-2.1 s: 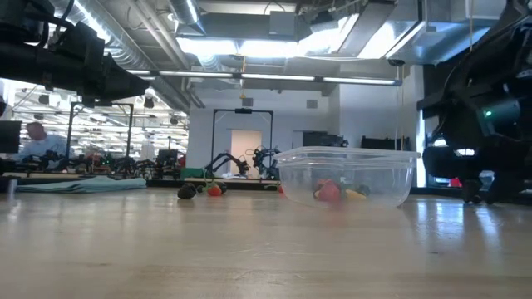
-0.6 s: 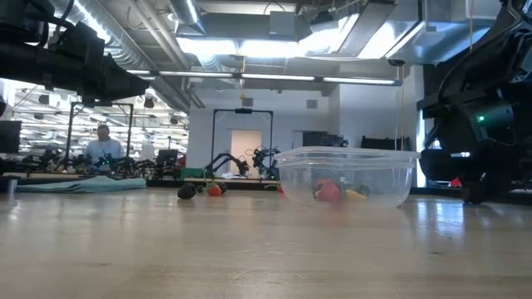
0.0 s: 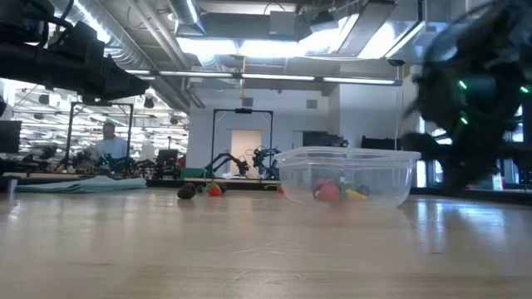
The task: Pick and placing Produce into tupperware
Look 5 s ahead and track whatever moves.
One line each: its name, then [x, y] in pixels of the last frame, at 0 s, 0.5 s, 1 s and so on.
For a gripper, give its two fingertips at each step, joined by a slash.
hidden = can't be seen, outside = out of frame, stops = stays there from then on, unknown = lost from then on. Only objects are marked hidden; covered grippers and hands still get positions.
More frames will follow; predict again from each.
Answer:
dark blueberry: [446, 186] [340, 95] [325, 139] [349, 171] [378, 198] stops
robot's left gripper: [146, 91]/[149, 87] [146, 91]/[149, 87] [146, 91]/[149, 87] [146, 91]/[149, 86] [147, 90]/[149, 85] [150, 88]/[146, 68] [154, 78]/[148, 49] [181, 91]/[177, 76] [204, 144]/[201, 131] [194, 181]/[196, 183] [188, 195]/[191, 198]
robot's right gripper: [447, 192]/[454, 193] [337, 99]/[341, 101] [322, 139]/[326, 141] [318, 146]/[327, 151] [289, 116]/[303, 128] [329, 44]/[341, 59] [363, 71]/[374, 85] [373, 80]/[384, 94] stops

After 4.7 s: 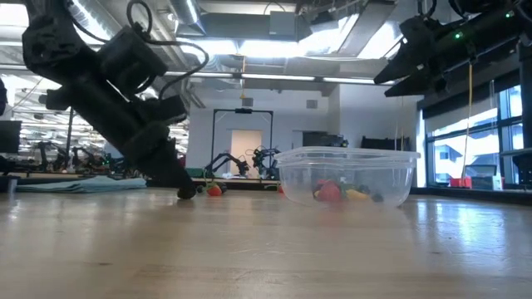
blackberry: [186, 192] [186, 192] [203, 179] [290, 103] [347, 117] [355, 155] [364, 193] stops
robot's left gripper: [190, 190]/[193, 193] [188, 195]/[191, 197] [204, 181]/[206, 180] [298, 91]/[302, 87] [346, 124]/[351, 121] [341, 145]/[349, 142] [333, 129]/[342, 124] [280, 60]/[285, 53] [230, 122]/[233, 118] [215, 145]/[221, 142] [214, 146]/[222, 141]

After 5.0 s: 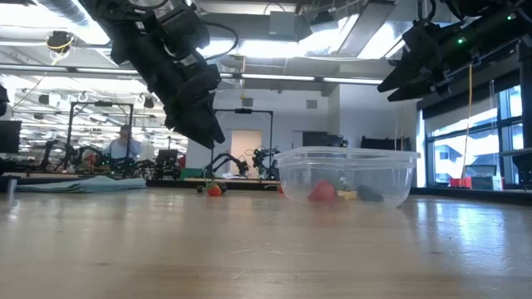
red strawberry: [214, 189] [214, 189] [214, 189] [214, 189] [215, 189] [265, 125] [317, 91] [336, 151] [332, 188] stops
robot's left gripper: [214, 146]/[222, 141] [216, 146]/[218, 146] [213, 180]/[215, 184] [214, 192]/[216, 196] [214, 194]/[215, 195] [256, 143]/[259, 142] [328, 95]/[332, 92] [341, 154]/[346, 151] [340, 155]/[347, 151] [285, 87]/[289, 82] [237, 88]/[243, 86]

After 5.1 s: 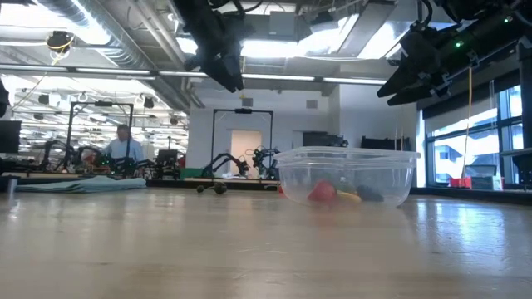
blackberry: [220, 188] [220, 188] [220, 188] [220, 188] [220, 188] [220, 188] [220, 188] [220, 188] [288, 125] [333, 129] [341, 164]
robot's left gripper: [236, 90]/[241, 88] [231, 93]/[240, 89] [220, 112]/[236, 106] [219, 169]/[233, 170] [216, 185]/[230, 187] [215, 186]/[228, 188] [217, 192]/[226, 193] [218, 192]/[224, 193] [285, 134]/[291, 131] [341, 123]/[350, 117] [338, 159]/[349, 155]

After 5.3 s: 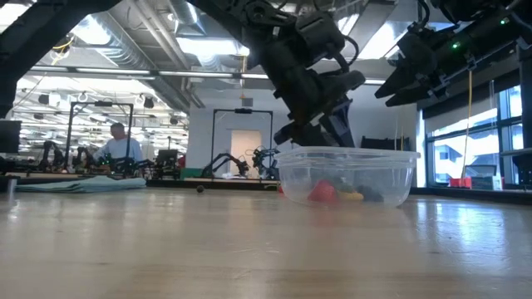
robot's left gripper: [336, 160]/[352, 152] [302, 91]/[321, 75] [239, 35]/[256, 28] [195, 97]/[216, 89] [183, 134]/[203, 125] [182, 136]/[203, 126] [195, 152]/[210, 153] [204, 175]/[219, 178] [199, 190]/[216, 194] [198, 191]/[215, 195] [199, 195]/[213, 198]
robot's right gripper: [375, 96]/[385, 105] [375, 97]/[386, 105] [376, 98]/[386, 106] [376, 97]/[386, 105] [375, 95]/[385, 104] [375, 95]/[385, 104] [375, 95]/[385, 104] [375, 95]/[385, 104] [374, 103]/[385, 109] [370, 112]/[382, 117] [368, 109]/[380, 115]

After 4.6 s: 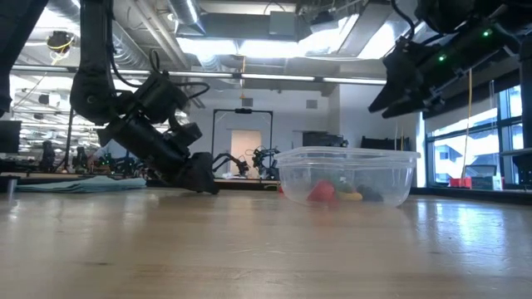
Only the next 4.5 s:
dark blueberry: [200, 189] [201, 189] [202, 189] [204, 189] [215, 175] [260, 112] [296, 83] [303, 142] [312, 183] hidden
robot's left gripper: [198, 192]/[215, 197] [198, 197]/[211, 200] [201, 199]/[208, 202] [203, 200]/[206, 201] [208, 193]/[210, 194] [270, 112]/[271, 110] [302, 78]/[304, 76] [318, 152]/[320, 151] [315, 164]/[325, 159] [304, 56]/[311, 45]
robot's right gripper: [369, 111]/[381, 117] [368, 109]/[380, 115] [368, 109]/[380, 115] [368, 109]/[380, 115] [368, 109]/[380, 115] [365, 105]/[378, 112] [365, 99]/[377, 106] [364, 98]/[376, 105] [365, 98]/[376, 105] [362, 94]/[374, 102]

